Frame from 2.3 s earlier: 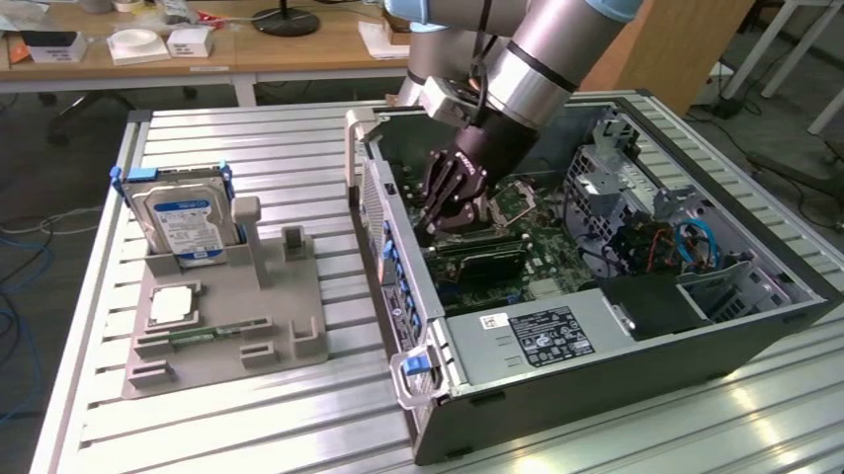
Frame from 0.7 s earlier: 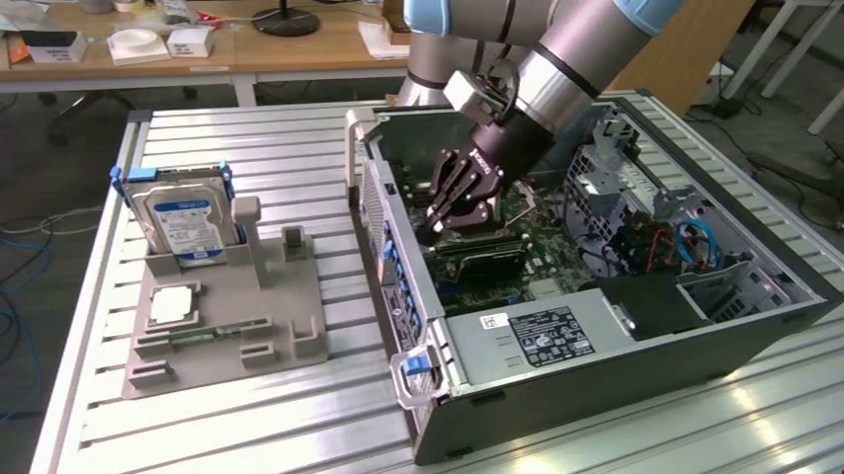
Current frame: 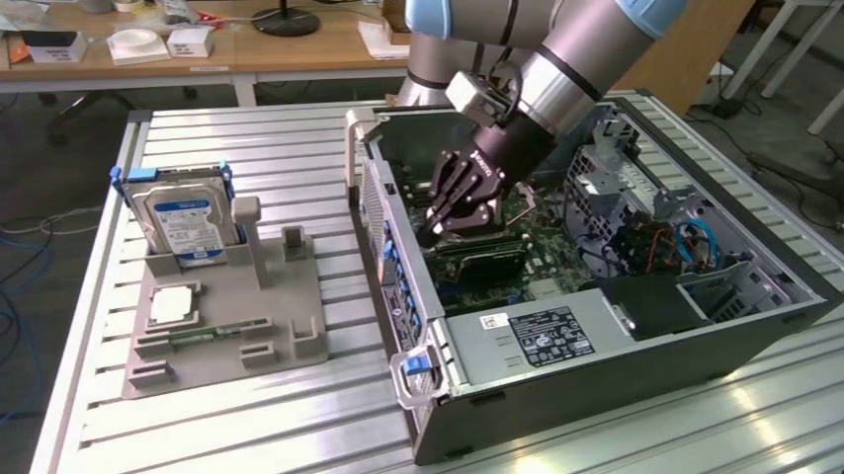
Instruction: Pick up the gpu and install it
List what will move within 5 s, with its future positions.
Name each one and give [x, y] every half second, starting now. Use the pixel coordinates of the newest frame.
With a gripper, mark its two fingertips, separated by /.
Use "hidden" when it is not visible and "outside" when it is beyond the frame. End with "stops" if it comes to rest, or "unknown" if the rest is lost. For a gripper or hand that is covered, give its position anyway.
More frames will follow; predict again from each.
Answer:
gripper: [423, 245]/[424, 245] [421, 244]/[421, 244] [420, 245]/[420, 245] [420, 246]/[420, 246] [419, 248]/[419, 248] [419, 250]/[419, 250] [423, 249]/[423, 249] [428, 248]/[428, 248] [430, 257]/[431, 257] [431, 265]/[431, 265] [426, 268]/[426, 268]

